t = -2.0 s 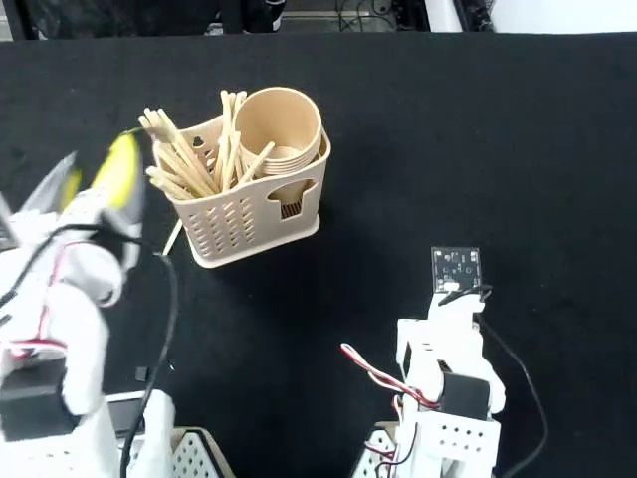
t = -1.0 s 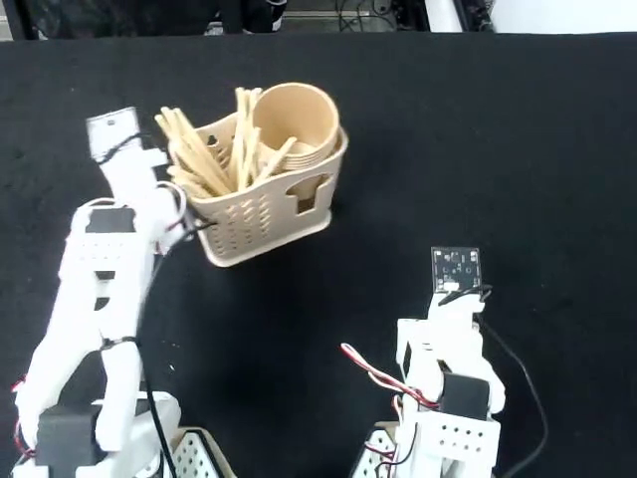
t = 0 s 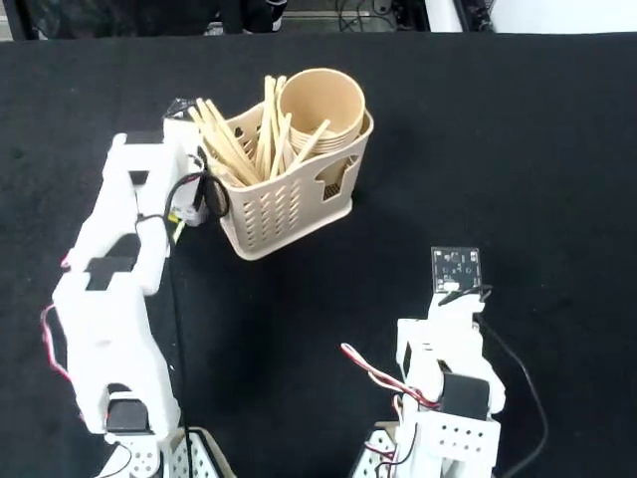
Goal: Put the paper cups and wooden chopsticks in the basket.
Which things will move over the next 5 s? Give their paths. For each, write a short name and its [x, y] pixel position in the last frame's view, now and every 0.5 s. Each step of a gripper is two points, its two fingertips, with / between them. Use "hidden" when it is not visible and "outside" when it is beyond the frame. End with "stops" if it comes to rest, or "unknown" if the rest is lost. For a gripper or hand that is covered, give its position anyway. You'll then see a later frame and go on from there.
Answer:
wooden chopstick: [196, 189] [178, 179] [92, 139] [131, 117] [170, 94] [220, 121] [278, 180] stops
left gripper: [172, 221]/[188, 223] [162, 218]/[169, 219] [108, 192]/[114, 191] [144, 154]/[153, 152] [181, 115]/[192, 112] [196, 108]/[217, 104] [198, 122]/[235, 116] [50, 188]/[87, 167] [102, 261]/[115, 257] [91, 291]/[102, 287] [82, 315]/[91, 311]

